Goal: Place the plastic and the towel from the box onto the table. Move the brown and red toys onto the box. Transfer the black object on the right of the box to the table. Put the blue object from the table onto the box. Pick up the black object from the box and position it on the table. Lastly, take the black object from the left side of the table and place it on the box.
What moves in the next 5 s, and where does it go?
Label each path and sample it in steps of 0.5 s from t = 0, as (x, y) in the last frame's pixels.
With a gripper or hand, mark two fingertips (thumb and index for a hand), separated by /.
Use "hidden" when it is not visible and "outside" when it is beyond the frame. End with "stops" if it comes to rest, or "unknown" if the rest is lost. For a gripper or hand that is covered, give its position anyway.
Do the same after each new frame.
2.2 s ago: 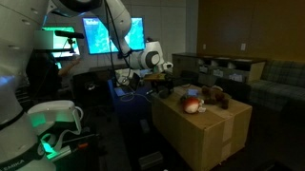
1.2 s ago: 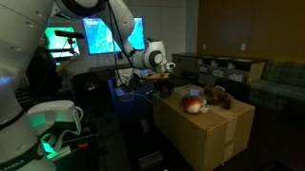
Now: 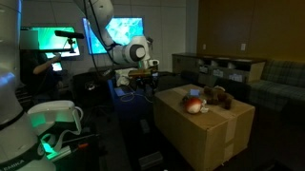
dark gray rectangular block: (149, 90) (136, 100) (132, 114) (135, 128) (139, 133) (143, 138) stops
operator's hand: (57, 55)/(61, 56) (57, 65)/(61, 66) (61, 72)/(64, 73) (62, 75)/(66, 76) (62, 74)/(66, 75) (62, 73)/(65, 74) (62, 73)/(66, 74) (64, 72)/(67, 73) (65, 72)/(69, 73) (67, 73)/(70, 74) (67, 74)/(70, 76)
gripper: (154, 94)/(147, 94) (140, 103)/(133, 103) (137, 116)/(130, 116) (139, 129)/(132, 128) (144, 136)/(137, 135) (149, 137)/(138, 135) (148, 135)/(138, 131) (144, 127)/(137, 123) (141, 122)/(134, 117) (143, 121)/(137, 117) (144, 123)/(137, 119)

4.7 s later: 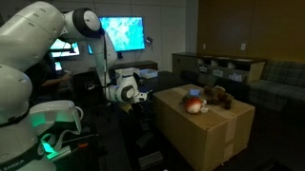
gripper: (144, 122)/(137, 118) (144, 124)/(137, 120) (145, 124)/(138, 121) (143, 127)/(136, 123) (143, 128)/(135, 123) (145, 128)/(137, 123) (145, 129)/(140, 125) (139, 128)/(139, 127) (139, 124)/(138, 124) (145, 115)/(141, 112) (146, 113)/(137, 109)

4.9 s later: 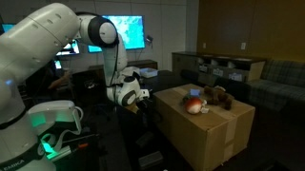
black rectangular block: (145, 123) (145, 123) (146, 124) (147, 124) (149, 124) (150, 124) (149, 120) (143, 110) (149, 99) (154, 94) (160, 90)
operator's hand: (66, 73)/(70, 74) (67, 74)/(70, 75) (67, 76)/(71, 77) (68, 77)/(71, 79) (67, 77)/(71, 78) (65, 74)/(68, 75) (57, 67)/(61, 68) (54, 59)/(58, 59) (57, 54)/(61, 55) (62, 55)/(66, 56) (68, 56)/(71, 57)
gripper: (146, 113)/(138, 109) (146, 114)/(137, 110) (147, 118)/(138, 114) (148, 122)/(139, 118) (148, 123)/(142, 120) (146, 123)/(143, 122) (143, 122)/(140, 121) (137, 114)/(134, 114) (143, 103)/(139, 102) (155, 92)/(151, 92) (162, 91)/(158, 91)

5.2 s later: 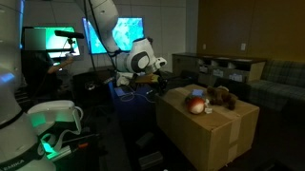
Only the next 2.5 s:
black rectangular block: (163, 89) (170, 93) stops
operator's hand: (70, 57)/(73, 58) (69, 59)/(73, 60) (67, 55)/(70, 56) (56, 42)/(60, 43) (41, 33)/(45, 34) (29, 27)/(33, 28)
gripper: (164, 92)/(160, 92) (171, 95)/(167, 95) (174, 95)/(168, 96) (179, 88)/(167, 89) (170, 80)/(156, 80) (169, 69)/(154, 69)

